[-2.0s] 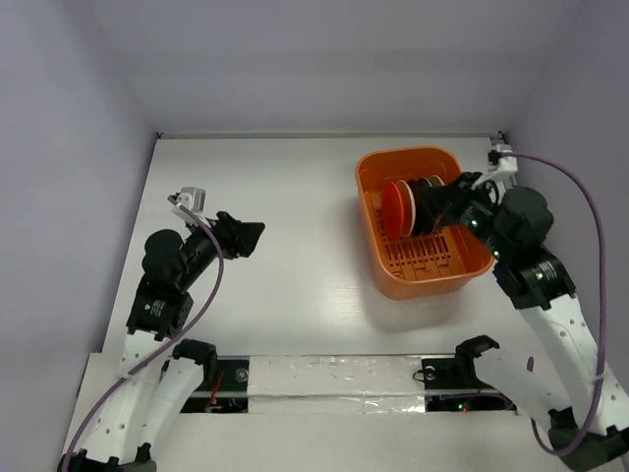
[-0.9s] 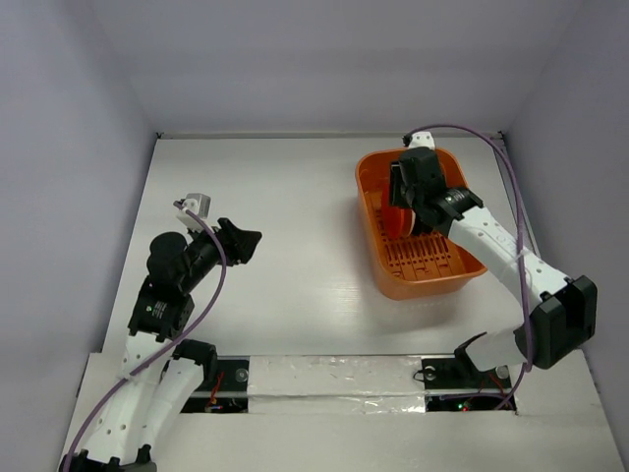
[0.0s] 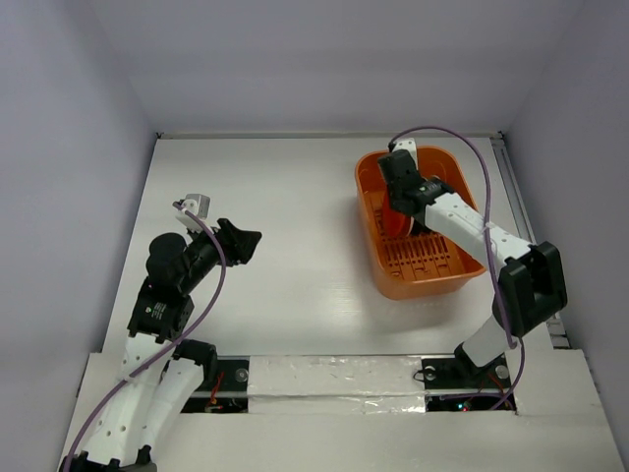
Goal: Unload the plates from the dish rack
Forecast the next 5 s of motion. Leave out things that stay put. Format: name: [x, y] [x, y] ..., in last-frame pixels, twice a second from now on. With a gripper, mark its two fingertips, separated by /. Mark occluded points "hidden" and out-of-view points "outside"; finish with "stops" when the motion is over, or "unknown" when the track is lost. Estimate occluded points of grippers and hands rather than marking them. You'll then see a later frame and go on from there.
orange plate: [394, 209] [387, 178] [310, 169] [261, 230] [261, 239] stops
left gripper: [261, 233]/[258, 240] [261, 233]/[258, 240] [246, 231]/[243, 238] stops
right gripper: [392, 204]/[398, 205] [398, 184]/[404, 186] [333, 165]/[338, 173] [277, 218]/[281, 223] [280, 232]/[285, 237] [310, 192]/[315, 209] [393, 210]/[407, 212] stops

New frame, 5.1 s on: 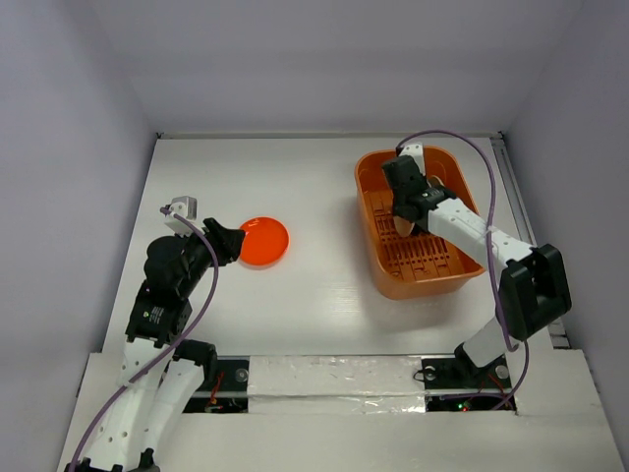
cream plate with dark patch: [403, 208] [399, 196] [369, 183] [262, 229] [255, 236] [258, 235] [261, 240] stops
right gripper: [395, 209]/[404, 210] [402, 200]/[407, 201] [385, 189]/[390, 194] [282, 218]/[287, 224] [273, 227]/[278, 232] [274, 228]/[279, 233] [285, 230]/[296, 235] [361, 212]/[371, 218] [422, 195]/[434, 202] [411, 201]/[422, 203] [415, 196]/[422, 198]

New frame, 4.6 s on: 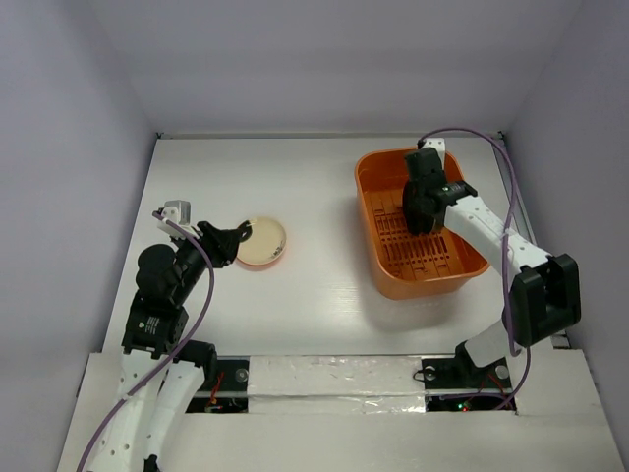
black plate: [414, 206] [410, 196] [393, 180] [324, 191] [262, 233] [260, 237] stops
blue patterned plate: [425, 205] [425, 205] [425, 205] [425, 205] [425, 205] [425, 205] [425, 205] [425, 205] [425, 205] [424, 203] [419, 183]
right gripper: [410, 202]/[420, 204] [416, 195]/[423, 196] [412, 182]/[417, 185] [352, 186]/[356, 193] [286, 219]/[290, 225] [279, 223]/[290, 228] [329, 210]/[344, 214] [396, 199]/[409, 202] [417, 199]/[428, 200] [418, 195]/[425, 197] [424, 185]/[430, 188]

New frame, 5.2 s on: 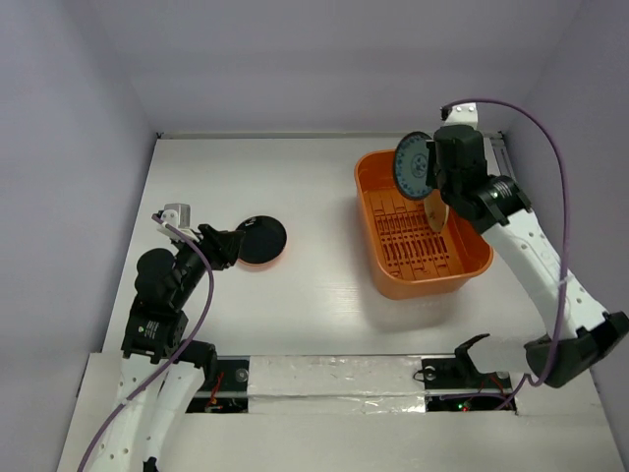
blue patterned plate: [415, 165] [270, 209] [260, 235] stops
beige plate with small motifs: [436, 204] [436, 204] [436, 204] [436, 204] hidden [436, 204] [435, 199] [427, 176] [312, 180] [257, 234] [257, 236]
right gripper: [428, 177]/[433, 181] [293, 203]/[298, 208] [280, 227]/[285, 231] [281, 226]/[294, 230] [367, 201]/[380, 206] [430, 197]/[441, 205] [427, 203]/[434, 205] [429, 189]/[435, 192] [332, 190]/[336, 196] [276, 234]/[280, 239] [270, 238]/[278, 244]

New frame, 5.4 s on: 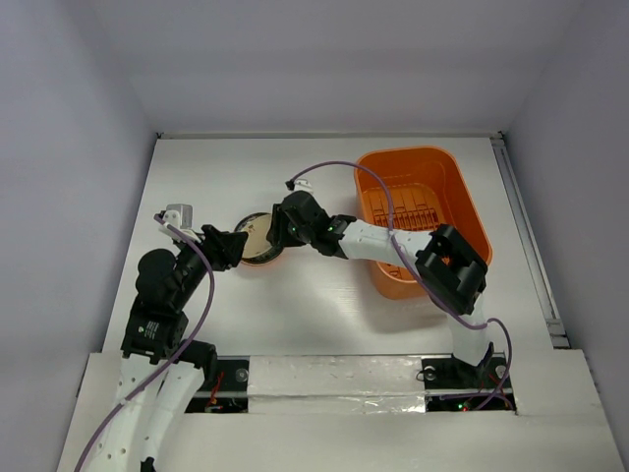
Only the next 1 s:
right gripper: [267, 238]/[278, 245] [290, 234]/[300, 241] [368, 185]/[376, 214]

